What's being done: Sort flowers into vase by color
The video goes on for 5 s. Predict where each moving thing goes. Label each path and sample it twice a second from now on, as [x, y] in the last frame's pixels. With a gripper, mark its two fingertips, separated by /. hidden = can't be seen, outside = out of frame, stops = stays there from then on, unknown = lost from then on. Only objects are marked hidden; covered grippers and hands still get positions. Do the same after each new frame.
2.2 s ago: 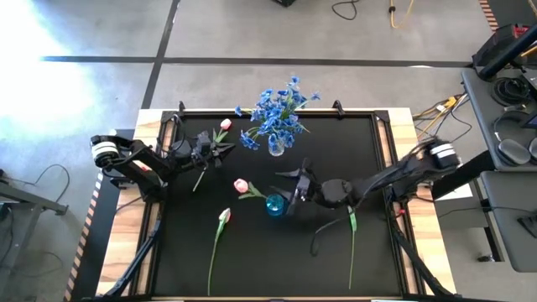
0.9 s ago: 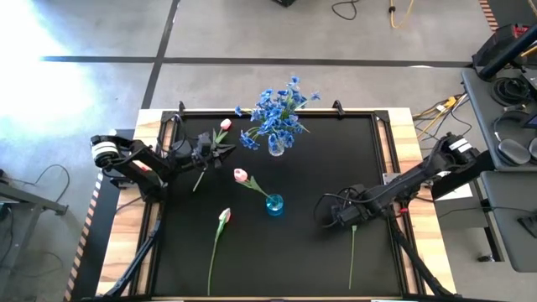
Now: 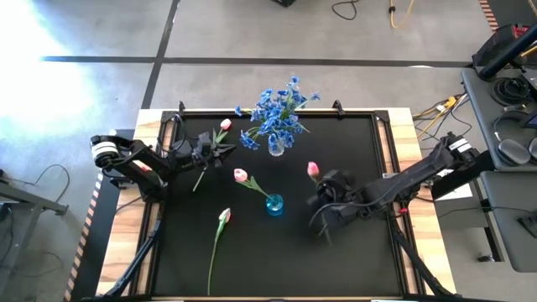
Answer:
pink tulip: [321, 196] [297, 173] [288, 172] [279, 172] [274, 174] [271, 177] [266, 175] stops
left gripper: [236, 145]/[236, 147] [236, 145]/[236, 147] [236, 145]/[236, 147] [236, 145]/[236, 147] [236, 145]/[236, 147] [236, 145]/[236, 147] [236, 145]/[236, 147] [233, 145]/[232, 151] [226, 144]/[222, 159] [220, 141]/[214, 155] [216, 143]/[213, 148]
right gripper: [318, 186]/[320, 184] [298, 169]/[299, 167] [287, 168]/[288, 166] [276, 167]/[277, 165] [271, 169]/[272, 167] [267, 172]/[268, 169] [265, 177]/[270, 168] [274, 179]/[282, 166] [301, 177]/[306, 165] [308, 175]/[314, 164] [309, 174]/[316, 164]

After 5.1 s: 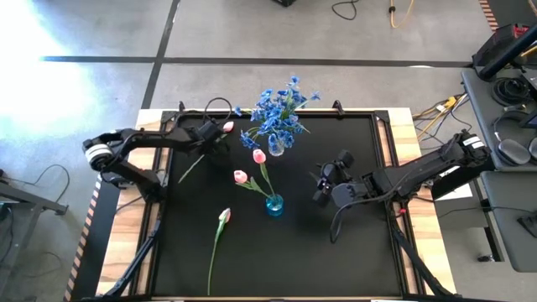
pink tulip: [252, 185] [252, 185] [252, 185] [252, 185] [252, 186] [252, 188] [253, 190] [259, 192] [265, 194] stops
pink tulip: [264, 172] [264, 172] [264, 172] [264, 172] [265, 172] [266, 172] [267, 173] [275, 174] [283, 174] stops
pink tulip: [211, 147] [207, 130] [201, 134] [208, 145] [228, 142] [243, 149] [258, 155] [263, 160] [268, 164] [281, 171] [279, 173]
blue glass vase: [274, 206] [274, 206] [274, 206] [274, 206] [274, 206] [275, 206] [275, 206] [281, 207] [286, 208] stops
left gripper: [215, 143]/[213, 147] [208, 133]/[208, 135] [205, 141]/[207, 143] [217, 152]/[218, 155] [235, 149]/[235, 151] [249, 156]/[249, 159] [263, 164]/[263, 166] [267, 165]/[267, 168] [272, 167]/[272, 169] [280, 172]/[279, 174] [279, 173]/[279, 175]
right gripper: [310, 174]/[316, 164] [311, 170]/[315, 163] [310, 165]/[312, 162] [309, 164]/[310, 162] [309, 164]/[310, 162] [309, 164]/[310, 162] [309, 164]/[310, 162] [307, 167]/[308, 164] [305, 169]/[307, 167] [293, 184]/[294, 165] [284, 172]/[285, 169]

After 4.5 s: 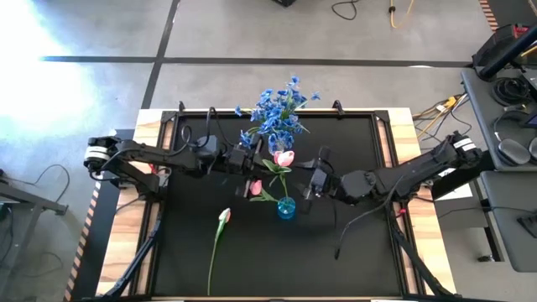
pink tulip: [281, 171] [279, 173] [282, 174] [285, 176] [288, 177] [293, 179] [293, 179] [294, 177] [296, 176] stops
left gripper: [280, 172]/[279, 174] [279, 173]/[279, 175] [265, 163]/[264, 169] [251, 153]/[250, 163] [239, 151]/[238, 161] [230, 159]/[230, 166] [228, 168]/[228, 174] [227, 180]/[227, 186] [224, 198]/[219, 204] [222, 219]/[211, 225] [222, 227]/[213, 231]
right gripper: [293, 184]/[294, 165] [284, 172]/[285, 169] [289, 175]/[289, 172] [293, 178]/[294, 175] [297, 181]/[298, 178] [301, 184]/[302, 181] [301, 186]/[301, 181] [299, 190]/[298, 180] [306, 190]/[305, 172] [311, 184]/[313, 164] [310, 180]/[314, 164]

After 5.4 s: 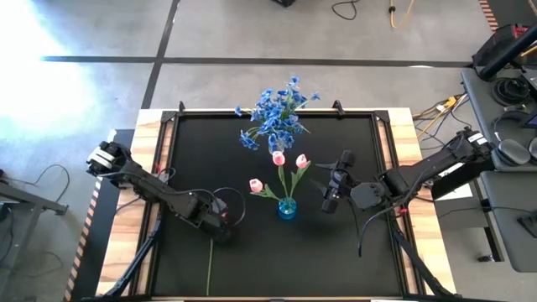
pink tulip: [215, 240] [214, 207] [218, 177] [225, 191] [246, 197] [260, 198] [264, 197] [274, 195] [277, 195] [276, 193] [276, 190]
left gripper: [219, 231]/[216, 232] [215, 206]/[212, 207] [215, 174]/[215, 177] [225, 190]/[225, 192] [246, 194]/[246, 197] [259, 195]/[259, 198] [265, 194]/[264, 197] [262, 186]/[260, 198] [243, 173]/[242, 189] [231, 163]/[230, 178] [227, 164]/[226, 175]
right gripper: [310, 180]/[315, 164] [310, 180]/[315, 164] [305, 190]/[308, 174] [300, 201]/[300, 184] [289, 213]/[286, 196] [281, 210]/[278, 198] [277, 202]/[277, 195] [281, 194]/[281, 190] [284, 193]/[285, 190] stops

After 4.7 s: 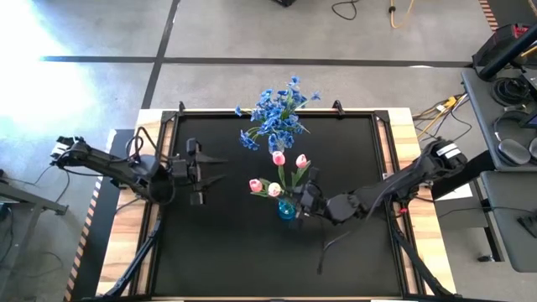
left gripper: [228, 161]/[227, 175] [227, 165]/[226, 175] [226, 169]/[226, 175] [227, 163]/[227, 166] [225, 158]/[225, 160] [217, 154]/[217, 156] [212, 153]/[212, 155] [212, 157]/[212, 159] [212, 161]/[212, 163] stops
right gripper: [280, 192]/[282, 189] [289, 197]/[291, 188] [298, 202]/[300, 187] [313, 186]/[313, 179] [326, 174]/[326, 173] [337, 171]/[337, 169] [341, 167]/[341, 166] [341, 164]/[341, 163] stops

